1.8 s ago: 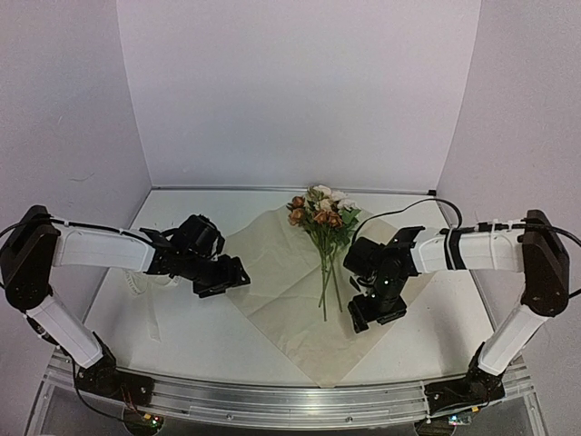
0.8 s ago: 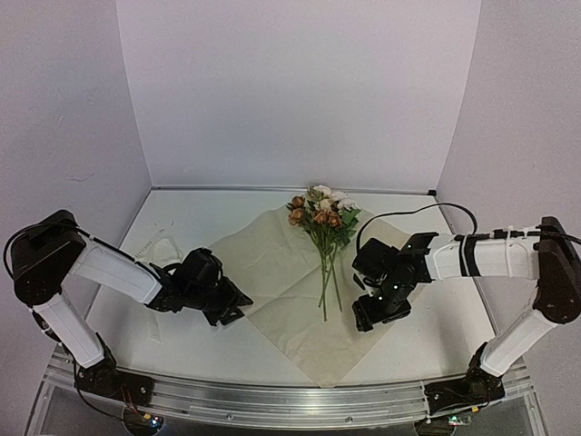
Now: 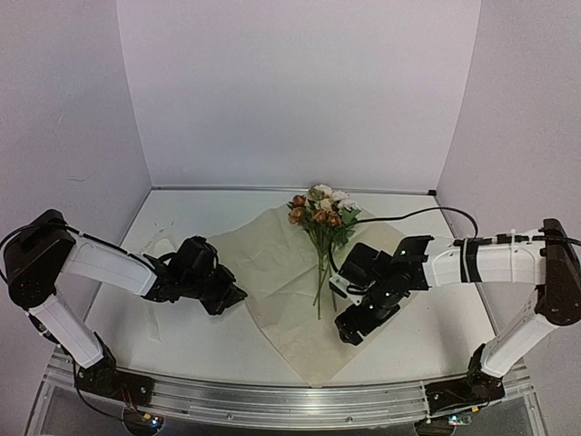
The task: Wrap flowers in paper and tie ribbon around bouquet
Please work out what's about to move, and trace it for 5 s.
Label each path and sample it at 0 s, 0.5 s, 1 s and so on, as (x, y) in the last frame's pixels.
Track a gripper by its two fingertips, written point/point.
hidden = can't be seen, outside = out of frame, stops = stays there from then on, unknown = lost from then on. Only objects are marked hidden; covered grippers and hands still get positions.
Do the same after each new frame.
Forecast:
left gripper: (247, 294)/(245, 297) (246, 285)/(243, 289) (242, 276)/(240, 280) (241, 274)/(238, 278) (237, 280)/(234, 285) (238, 286)/(225, 308) (261, 316)/(244, 336) (283, 326)/(281, 330) (283, 322)/(281, 325) (282, 318)/(281, 321) (274, 320)/(267, 331)
right gripper: (345, 342)/(357, 344) (325, 357)/(348, 371) (308, 376)/(332, 387) (296, 391)/(322, 398) (294, 388)/(319, 395) (298, 378)/(323, 386) (317, 364)/(345, 376) (333, 366)/(359, 372) (327, 357)/(342, 373) (321, 347)/(325, 374) (307, 355)/(310, 378)

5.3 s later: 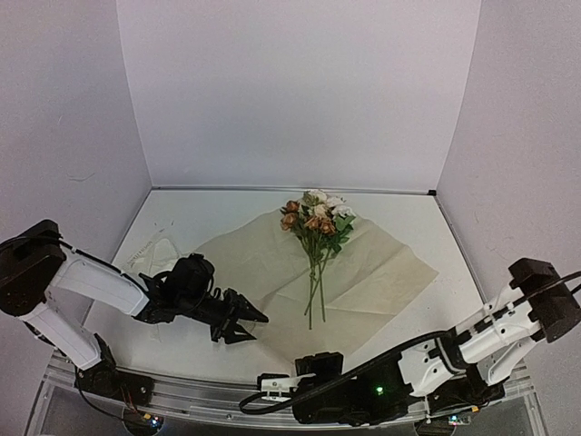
peach wrapping paper: (309, 282) (310, 285) (311, 287) (311, 286) (310, 282) (310, 278) (310, 269) (312, 262) stops
bunch of flowers: (318, 232) (317, 235) (318, 236) (318, 235) (317, 234) (317, 232) (315, 225) (313, 218) (312, 213) stops
left gripper: (269, 321)/(257, 339) (261, 293)/(253, 306) (282, 282)/(277, 290) (285, 293)/(279, 299) (265, 275)/(257, 280) (244, 256)/(234, 261) (246, 257)/(236, 261) (255, 271)/(246, 275) (260, 280)/(252, 283) stops
right gripper: (296, 362)/(300, 381) (317, 392)/(323, 395) (320, 391)/(327, 394) (317, 374)/(324, 378) (309, 333)/(316, 338) (301, 292)/(309, 297) (300, 266)/(309, 271) (297, 258)/(305, 262) (299, 260)/(316, 253) (314, 264)/(340, 256) (321, 274)/(344, 275)

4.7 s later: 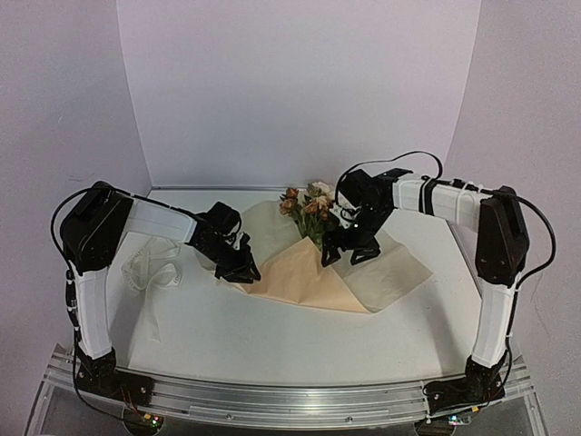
peach wrapping paper: (314, 258) (312, 259) (308, 263) (306, 267) (304, 265) stops
bunch of flowers: (312, 213) (310, 214) (304, 219) (300, 221) (300, 220) stops
left gripper: (261, 279)/(253, 282) (259, 283)/(252, 287) (255, 296)/(247, 300) (256, 301)/(248, 305) (270, 289)/(261, 292) (282, 280)/(273, 283) (277, 287)/(269, 290) (274, 289)/(267, 292) (276, 286)/(268, 289) (286, 274)/(276, 276) (288, 294)/(280, 296)
right gripper: (324, 266)/(352, 264) (322, 278)/(337, 279) (327, 288)/(331, 286) (330, 293)/(335, 291) (330, 283)/(336, 282) (329, 275)/(340, 274) (322, 273)/(350, 273) (323, 277)/(342, 281) (324, 277)/(328, 276) (325, 275)/(329, 274) (330, 275)/(339, 275)

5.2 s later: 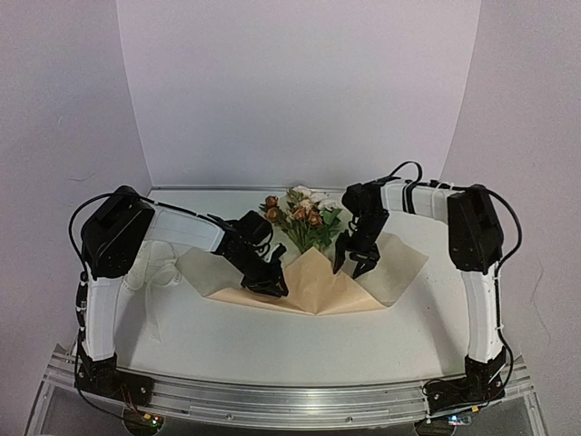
right gripper: (334, 272)/(353, 277) (344, 298)/(352, 302) (331, 305)/(337, 309) (334, 311)/(338, 314) (359, 314)/(366, 319) (373, 314)/(384, 323) (375, 310)/(381, 316) (373, 311)/(385, 318) (371, 305)/(380, 313) (371, 300)/(375, 308) (380, 307)/(385, 316)

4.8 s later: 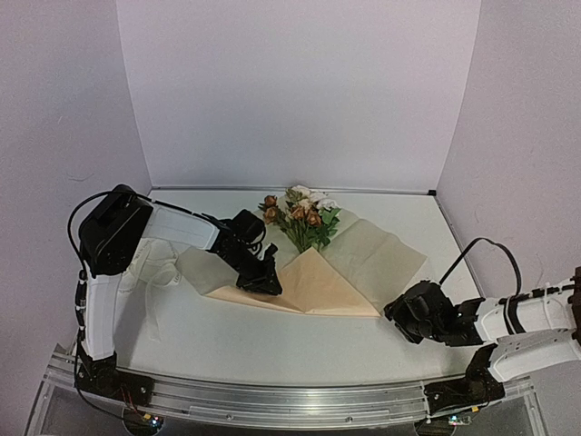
left gripper: (281, 292)/(277, 295) (281, 292)/(277, 295) (281, 292)/(277, 295) (281, 292)/(277, 295) (282, 292)/(277, 295) (303, 293)/(298, 296) (330, 294)/(325, 297) (336, 298)/(332, 300) (335, 290)/(332, 294) (328, 318)/(325, 321) (330, 327)/(326, 330)
right gripper: (384, 309)/(389, 318) (374, 304)/(381, 315) (371, 307)/(377, 317) (371, 313)/(375, 320) (371, 313)/(374, 317) (374, 313)/(376, 316) (377, 313)/(379, 317) (375, 309)/(377, 314) (379, 313)/(380, 317) stops

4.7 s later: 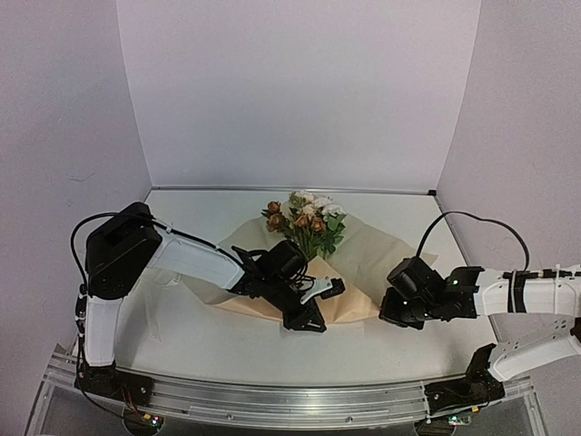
peach wrapping paper: (308, 268) (308, 268) (308, 267) (307, 265) (307, 263) (311, 265) (314, 268) (294, 269) (282, 270) (278, 271) (275, 272)
left gripper: (326, 329)/(322, 332) (332, 326)/(328, 329) (336, 322)/(332, 325) (333, 313)/(329, 317) (330, 304)/(326, 309) (309, 312)/(306, 316) (288, 320)/(284, 324) (284, 316)/(281, 320) (274, 292)/(271, 297) (274, 275)/(267, 280) (275, 259)/(265, 265)
right gripper: (379, 315)/(380, 319) (379, 317)/(381, 320) (378, 317)/(380, 321) (373, 312)/(375, 317) (367, 307)/(370, 312) (371, 303)/(374, 307) (375, 298)/(377, 301) (324, 294)/(327, 297) (293, 297)/(295, 301) (289, 303)/(292, 306) (288, 308)/(291, 312)

